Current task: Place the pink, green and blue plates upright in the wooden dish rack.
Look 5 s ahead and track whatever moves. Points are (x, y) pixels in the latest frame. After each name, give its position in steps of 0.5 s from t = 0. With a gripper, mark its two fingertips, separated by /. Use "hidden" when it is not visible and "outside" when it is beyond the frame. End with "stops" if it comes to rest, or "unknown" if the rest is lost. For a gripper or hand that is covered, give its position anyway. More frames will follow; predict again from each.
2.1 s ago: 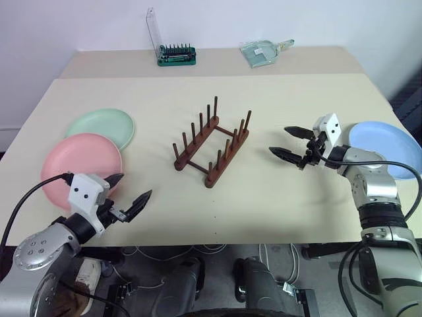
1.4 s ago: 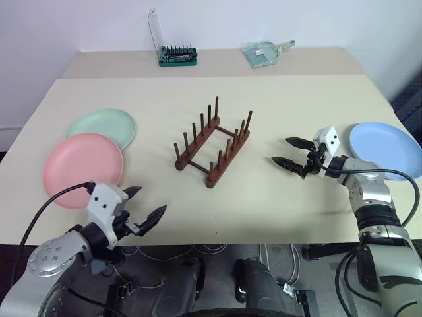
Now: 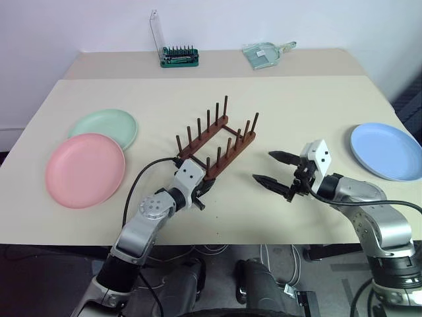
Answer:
wooden dish rack: (218, 141) (240, 157) (241, 158) (241, 155) (239, 144) stops
pink plate: (83, 171) (83, 171) (83, 171) (83, 171) (83, 171) (83, 171) (83, 171) (83, 171) (83, 171) (90, 172) (105, 137)
left gripper: (200, 168)/(216, 178) (208, 179)/(215, 192) (201, 176)/(209, 197) (208, 191)/(210, 194) (206, 172)/(208, 174) (167, 164)/(180, 169) (127, 156)/(151, 164) (43, 174)/(85, 176) (26, 204)/(61, 197) (57, 198)/(70, 191) (62, 150)/(66, 147)
right gripper: (268, 153)/(252, 175) (284, 176)/(268, 197) (284, 178)/(270, 195) (275, 182)/(275, 184) (268, 167)/(268, 170) (265, 171)/(264, 175) (261, 176)/(260, 180) (247, 179)/(247, 183) (237, 180)/(237, 185) (238, 179)/(238, 183) (226, 148)/(224, 165)

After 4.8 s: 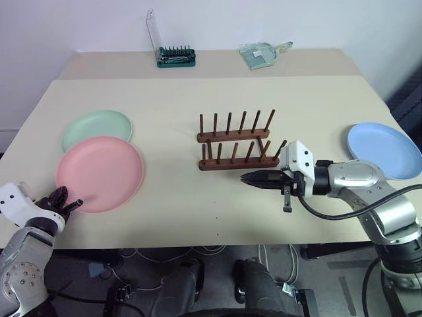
pink plate: (100, 174) (114, 82) (154, 56) (171, 59) (177, 67) (209, 48) (256, 59) (278, 77) (279, 99) (275, 115) (274, 118)
left gripper: (62, 190)/(65, 186) (62, 90)/(67, 87) (100, 61)/(106, 58) (121, 63)/(125, 61) (96, 49)/(125, 31) (56, 58)/(89, 40) (134, 129)/(159, 140) (170, 160)/(191, 182) (173, 161)/(194, 183) (170, 155)/(192, 176) (80, 134)/(113, 132)
right gripper: (241, 176)/(240, 180) (204, 106)/(199, 142) (184, 87)/(181, 129) (178, 105)/(180, 119) (179, 112)/(182, 120) (206, 89)/(207, 95) (259, 74)/(257, 77) (284, 78)/(280, 79) (287, 93)/(283, 94) (305, 80)/(298, 80) (256, 79)/(243, 110)

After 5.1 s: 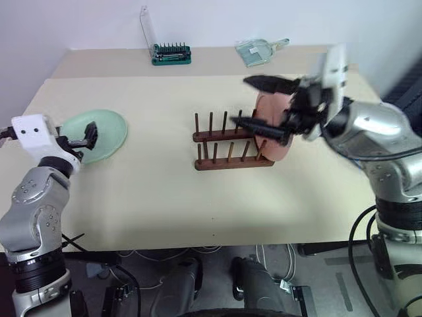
green plate: (91, 136) (91, 136) (95, 137) (117, 70) (157, 44) (193, 55) (192, 58) (196, 55) (214, 55) (231, 81) (237, 102)
left gripper: (58, 129)/(94, 122) (49, 151)/(74, 145) (56, 148)/(64, 145) (67, 74)/(72, 72) (103, 39)/(108, 36) (142, 45)/(148, 43) (105, 35)/(125, 26) (70, 54)/(108, 45) (127, 125)/(157, 138) (168, 154)/(191, 176) (172, 155)/(195, 178)
right gripper: (243, 79)/(229, 118) (207, 111)/(200, 150) (202, 118)/(194, 155) (201, 100)/(192, 137) (196, 87)/(189, 123) (190, 102)/(192, 115) (187, 105)/(189, 113) (195, 89)/(192, 96) (217, 69)/(211, 73) (233, 81)/(228, 83) (237, 89)/(232, 90)

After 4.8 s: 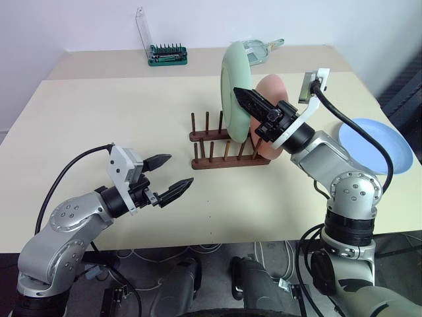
green plate: (236, 92) (237, 117) stops
blue plate: (377, 147) (377, 147) (377, 147) (377, 147) (377, 147) (379, 130) (339, 62) (238, 30) (190, 82) (196, 100) (197, 114)
left gripper: (171, 155)/(194, 178) (174, 155)/(196, 178) (174, 155)/(196, 178) (182, 158)/(203, 182) (190, 161)/(209, 187) (193, 162)/(212, 189) (194, 162)/(213, 189) (184, 162)/(204, 187) (167, 161)/(187, 184) (163, 162)/(184, 184) (163, 162)/(184, 184)
right gripper: (237, 87)/(233, 89) (237, 91)/(231, 91) (248, 76)/(228, 83) (336, 96)/(305, 108) (366, 128)/(345, 138) (354, 137)/(346, 142) (322, 68)/(316, 70) (242, 23)/(236, 23) (192, 67)/(187, 68) (196, 81)/(191, 83) (199, 78)/(191, 79)

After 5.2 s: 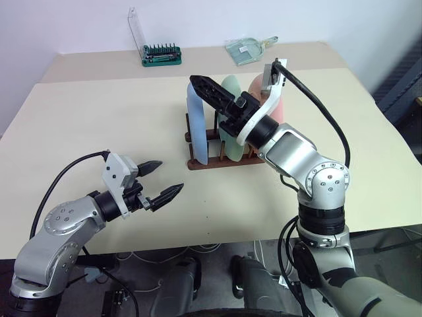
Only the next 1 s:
left gripper: (163, 162)/(184, 184) (159, 157)/(181, 178) (135, 166)/(159, 182)
right gripper: (199, 76)/(190, 77) (238, 41)/(214, 70) (332, 138)/(311, 156)

